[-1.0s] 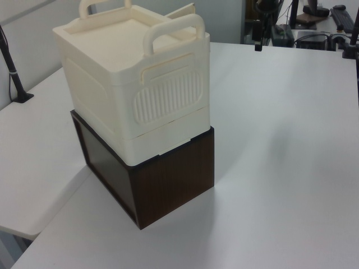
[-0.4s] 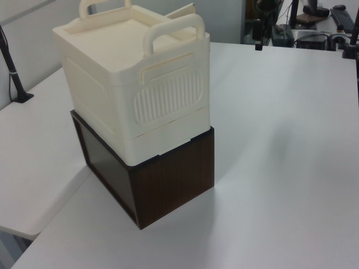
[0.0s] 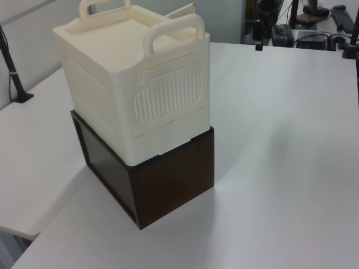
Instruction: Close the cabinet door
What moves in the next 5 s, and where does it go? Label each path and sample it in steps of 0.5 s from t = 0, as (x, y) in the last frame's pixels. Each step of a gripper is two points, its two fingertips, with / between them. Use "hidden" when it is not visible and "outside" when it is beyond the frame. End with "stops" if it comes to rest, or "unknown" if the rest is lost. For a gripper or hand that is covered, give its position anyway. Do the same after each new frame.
cream plastic cabinet door: (171, 37) (171, 37) (171, 37) (171, 37) (171, 37) (171, 37) (174, 38) (182, 40) (187, 49) (182, 60) hidden
gripper: (267, 39)/(259, 50) (263, 47)/(262, 49) (249, 43)/(249, 44) (209, 8)/(209, 9) outside outside (190, 4)/(189, 4) (196, 14)/(196, 14) (206, 31)/(206, 31) (215, 46)/(215, 46) (211, 52)/(211, 52)

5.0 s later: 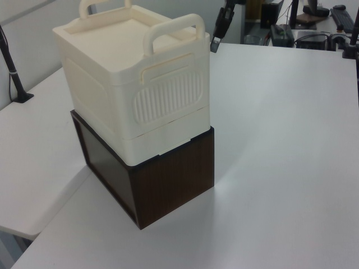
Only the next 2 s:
gripper: (212, 52)/(212, 52) (201, 64)/(201, 65) (229, 68)/(229, 68) (251, 56)/(251, 56) (266, 41)/(258, 49)

